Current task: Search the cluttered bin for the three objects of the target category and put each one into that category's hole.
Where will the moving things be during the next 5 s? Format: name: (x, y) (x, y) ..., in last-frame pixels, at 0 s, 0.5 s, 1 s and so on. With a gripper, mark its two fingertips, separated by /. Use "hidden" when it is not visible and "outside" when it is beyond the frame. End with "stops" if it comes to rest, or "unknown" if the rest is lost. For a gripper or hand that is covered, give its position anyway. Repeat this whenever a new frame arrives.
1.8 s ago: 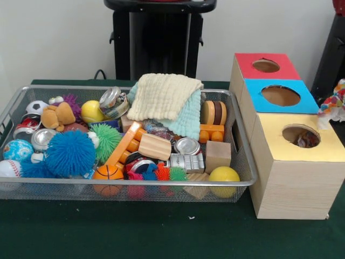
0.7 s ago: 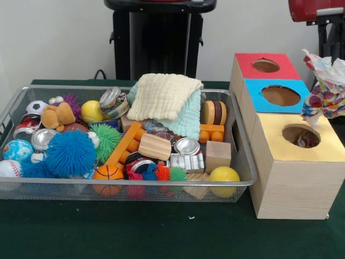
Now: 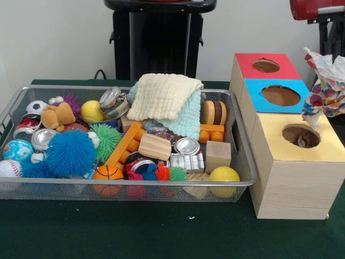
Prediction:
crumpled polka-dot paper: (331, 87) (330, 87) (322, 82) (316, 81) (318, 83) (319, 84) (321, 85) (323, 85) (321, 87) (321, 92) (326, 99)
gripper: (327, 64)/(327, 64) (326, 63)/(326, 63) (326, 53)/(326, 53) (323, 52)/(323, 52) (316, 55)/(316, 55) (320, 55)/(320, 55) (327, 55)/(327, 55) (332, 55)/(332, 55) (331, 57)/(331, 57) (330, 63)/(330, 63) (339, 72)/(339, 72)

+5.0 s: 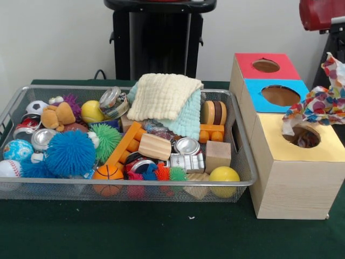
crumpled polka-dot paper: (326, 99) (331, 104) (339, 111) (341, 112) (327, 108) (323, 108) (329, 109) (325, 110) (320, 112) (316, 112) (309, 111)
gripper: (342, 73)/(342, 73) outside outside outside (344, 73)/(344, 73) (344, 74)/(344, 74) outside (334, 82)/(334, 82) (322, 88)/(322, 88) (306, 96)/(306, 96) (290, 99)/(290, 99)

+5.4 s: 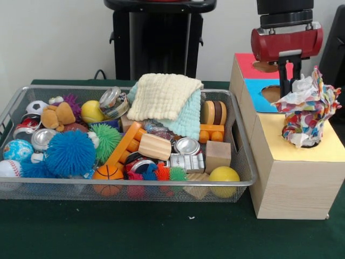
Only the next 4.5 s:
crumpled polka-dot paper: (307, 110) (314, 112) (316, 113) (315, 111) (317, 113) (333, 131) hidden hidden hidden hidden
gripper: (288, 99)/(288, 99) (297, 97)/(297, 97) (312, 95)/(312, 95) (309, 96)/(309, 96) (304, 92)/(304, 92) (319, 86)/(295, 87) (316, 82)/(293, 82) (310, 81)/(287, 81) (309, 81)/(286, 81) (305, 81)/(282, 81)

